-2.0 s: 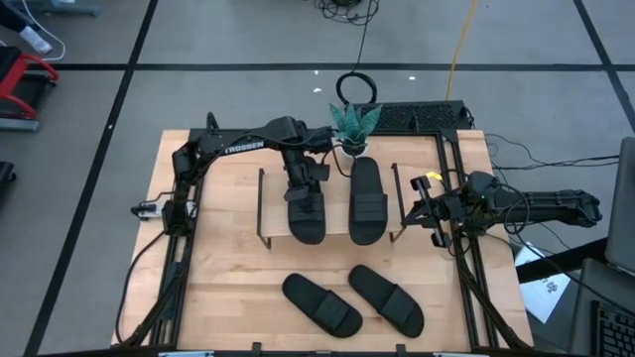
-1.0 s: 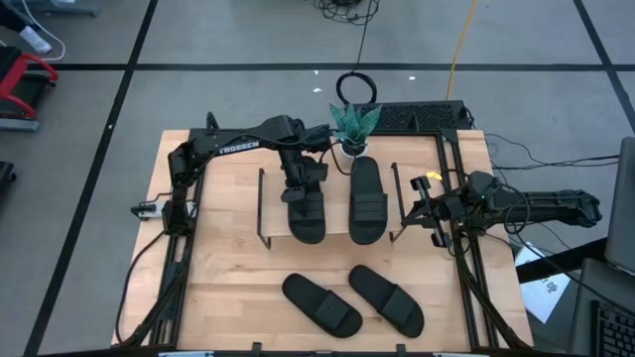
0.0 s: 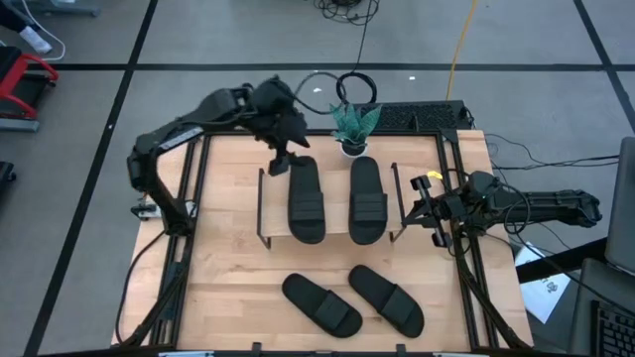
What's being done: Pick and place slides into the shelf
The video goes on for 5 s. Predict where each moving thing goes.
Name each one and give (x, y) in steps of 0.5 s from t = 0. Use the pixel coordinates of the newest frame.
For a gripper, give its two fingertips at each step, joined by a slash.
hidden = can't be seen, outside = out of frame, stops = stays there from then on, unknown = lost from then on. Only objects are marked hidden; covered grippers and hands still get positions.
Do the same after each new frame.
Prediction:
robot's left gripper: (305, 148)/(302, 164) (307, 203)/(307, 203) (299, 240)/(299, 240) (281, 263)/(281, 263) (267, 251)/(267, 251) (268, 242)/(268, 242) (270, 235)/(270, 235) (268, 257)/(268, 257) (269, 276)/(269, 276) (268, 277)/(268, 277) (264, 254)/(264, 254)

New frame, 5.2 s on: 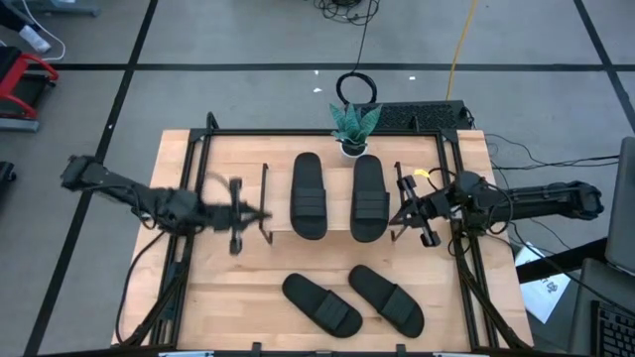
robot's left gripper: (272, 214)/(272, 214) (248, 187)/(248, 187) (243, 186)/(243, 186) stops
robot's right gripper: (390, 222)/(390, 222) (396, 210)/(396, 210) (416, 226)/(416, 226) (423, 261)/(423, 261) (426, 311)/(426, 311) (427, 332)/(427, 332) (416, 334)/(416, 334) (411, 321)/(411, 321) (418, 321)/(418, 321) stops

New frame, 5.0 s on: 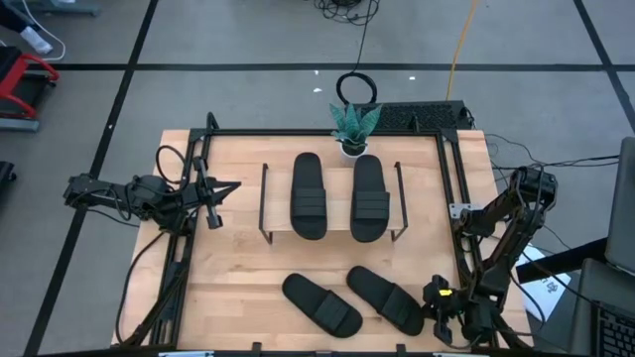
robot's left gripper: (241, 183)/(242, 184) (242, 184)/(242, 185) (242, 191)/(242, 191) (244, 193)/(244, 194) stops
robot's right gripper: (417, 317)/(417, 317) (415, 309)/(415, 309) (408, 266)/(408, 266) (396, 271)/(396, 271) (393, 293)/(393, 293) (387, 307)/(383, 300) (386, 310)/(382, 301) (388, 315)/(381, 305) (389, 307)/(382, 297) (391, 312)/(382, 303) (399, 318)/(391, 309)

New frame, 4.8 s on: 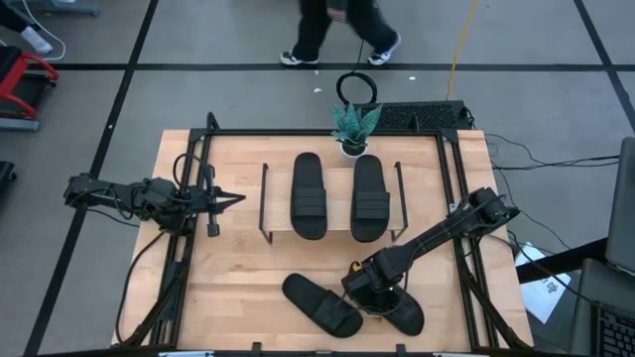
black slide sandal: (386, 300) (390, 304) (383, 303) (367, 294) (366, 286) stops
robot's right gripper: (395, 317)/(387, 307) (398, 320)/(389, 312) (387, 324)/(387, 323) (359, 315)/(359, 314) (359, 302)/(359, 301) (363, 302)/(361, 295) (360, 299)/(356, 285) (380, 307)/(379, 303) (380, 316)/(380, 315) (366, 307)/(366, 306) (381, 297)/(381, 297)

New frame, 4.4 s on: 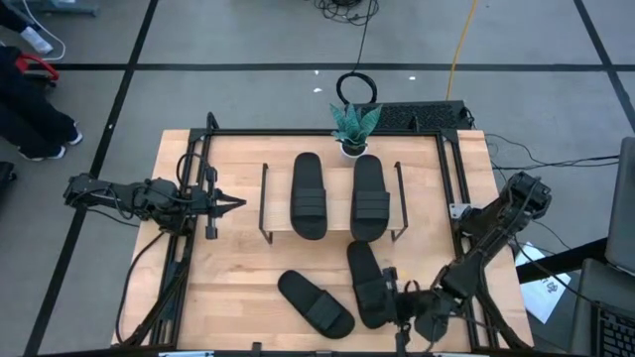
black slide sandal: (368, 285) (368, 285) (368, 285) (368, 285) (368, 280) (367, 272) (365, 267) (363, 265) (362, 261) (361, 256) (363, 253)
robot's right gripper: (365, 310)/(365, 309) (379, 298)/(379, 298) (385, 303)/(385, 298) (376, 310)/(379, 295) (373, 297)/(375, 285) (371, 287)/(375, 277) (364, 279)/(368, 270) (363, 273)/(363, 272) (365, 266)/(365, 265) (363, 260)/(363, 260) (363, 256)/(363, 256)

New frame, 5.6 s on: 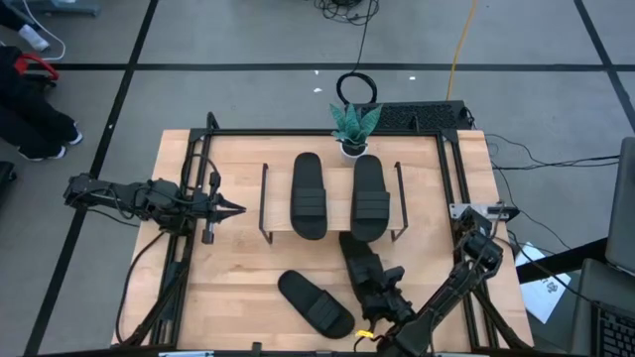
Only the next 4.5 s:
black slide sandal: (365, 267) (367, 258) (370, 248) (371, 241) stops
robot's right gripper: (368, 269)/(368, 269) (367, 259)/(367, 259) (373, 249)/(373, 249) (372, 244)/(373, 244) (371, 251)/(373, 248) (368, 255)/(373, 247) (365, 257)/(371, 246) (367, 267)/(374, 255) (365, 295)/(365, 294) (364, 289)/(364, 289)

